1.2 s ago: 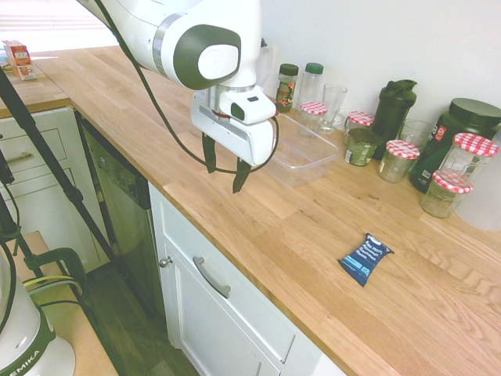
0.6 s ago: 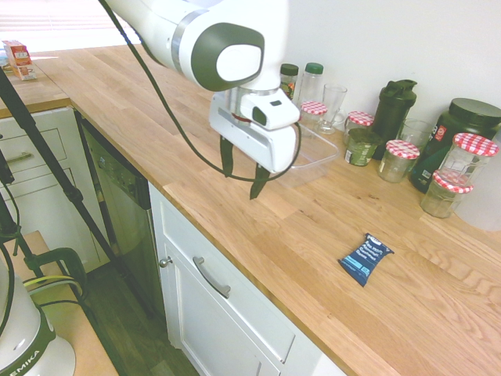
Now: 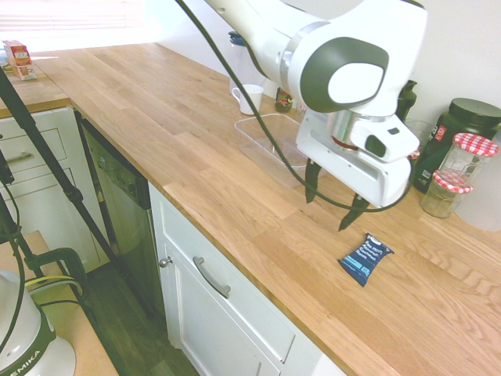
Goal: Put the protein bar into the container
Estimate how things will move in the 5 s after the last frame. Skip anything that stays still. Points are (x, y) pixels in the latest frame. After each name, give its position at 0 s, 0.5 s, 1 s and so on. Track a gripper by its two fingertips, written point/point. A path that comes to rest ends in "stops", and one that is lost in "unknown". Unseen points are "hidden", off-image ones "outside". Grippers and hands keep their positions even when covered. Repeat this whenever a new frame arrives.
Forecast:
blue protein bar: (366, 259) (366, 259) (365, 259) (362, 258) (359, 257) (347, 234) (324, 184) (301, 133) (294, 112) stops
robot gripper: (308, 203)/(339, 230) (329, 222)/(362, 250) (347, 239)/(381, 267) (351, 244)/(375, 265) (354, 248)/(369, 263) (346, 227)/(356, 239) (323, 177)/(333, 188) (300, 128)/(311, 137) (293, 107)/(303, 116) stops

